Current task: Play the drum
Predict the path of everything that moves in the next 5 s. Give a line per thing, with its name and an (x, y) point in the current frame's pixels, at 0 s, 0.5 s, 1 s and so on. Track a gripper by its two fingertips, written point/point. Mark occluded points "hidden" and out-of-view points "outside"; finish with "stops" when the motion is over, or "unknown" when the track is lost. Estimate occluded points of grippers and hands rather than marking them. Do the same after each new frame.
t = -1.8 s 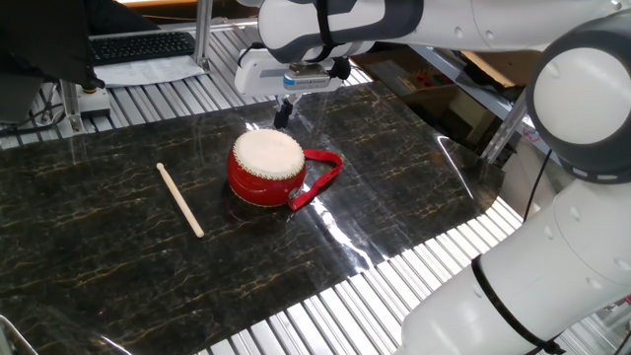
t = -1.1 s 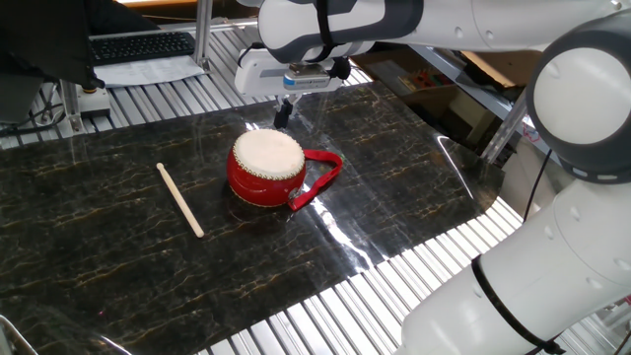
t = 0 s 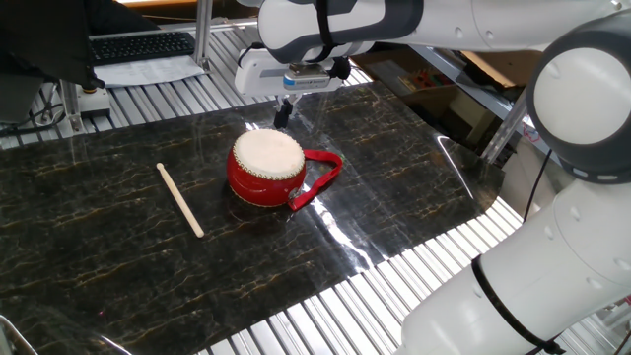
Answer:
gripper: (280, 127)/(280, 127) (280, 127)/(280, 127) (280, 127)/(280, 127) (280, 127)/(280, 127) (279, 128)/(279, 128) (277, 129)/(277, 129) (269, 133)/(269, 133) (264, 140)/(264, 140) (253, 142)/(253, 142) (247, 143)/(247, 143) (244, 147)/(244, 147)

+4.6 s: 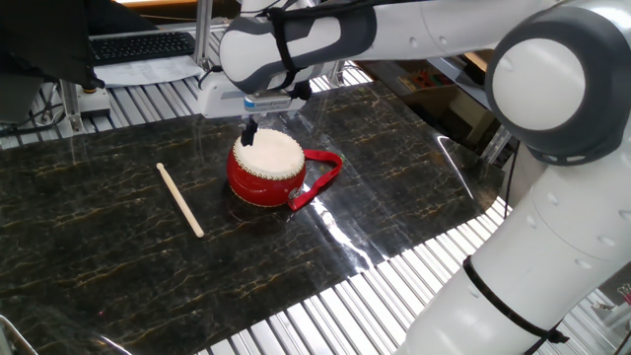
gripper: (247, 143)/(247, 143) (244, 147)/(244, 147) (242, 153)/(242, 153) (242, 154)/(242, 154) (241, 157)/(241, 157) (242, 158)/(242, 158) (242, 158)/(242, 158) (233, 167)/(233, 167) (221, 181)/(221, 181) (216, 184)/(216, 184) (211, 186)/(211, 186)

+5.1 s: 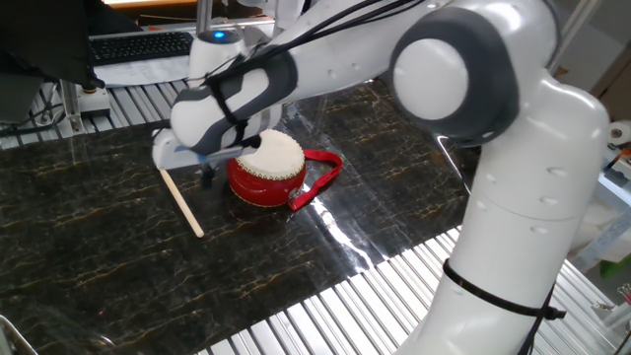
gripper: (205, 189)/(205, 189) (197, 193)/(197, 193) (197, 194)/(197, 194) (196, 195)/(196, 195) (189, 200)/(189, 200) (188, 204)/(188, 204) (188, 206)/(188, 206) stops

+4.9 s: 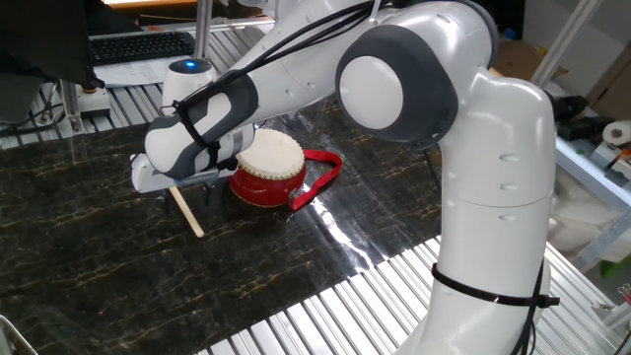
gripper: (186, 210)/(186, 210) (186, 210)/(186, 210) (204, 208)/(167, 218) stops

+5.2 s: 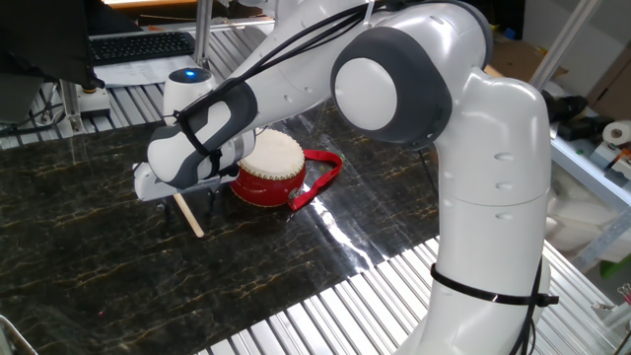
wooden drumstick: (180, 200) (180, 200) (180, 200) (180, 200) (179, 200) (179, 200) (180, 195) (180, 184) (185, 172) (195, 161) (208, 151)
gripper: (207, 211)/(170, 221) (207, 211)/(171, 222) (207, 212)/(171, 222) (207, 212)/(171, 222) (207, 212)/(171, 222) (207, 212)/(171, 222) (192, 211)/(189, 212) (193, 203)/(190, 204) (197, 194)/(194, 195) (211, 177)/(208, 178) (227, 168)/(224, 169)

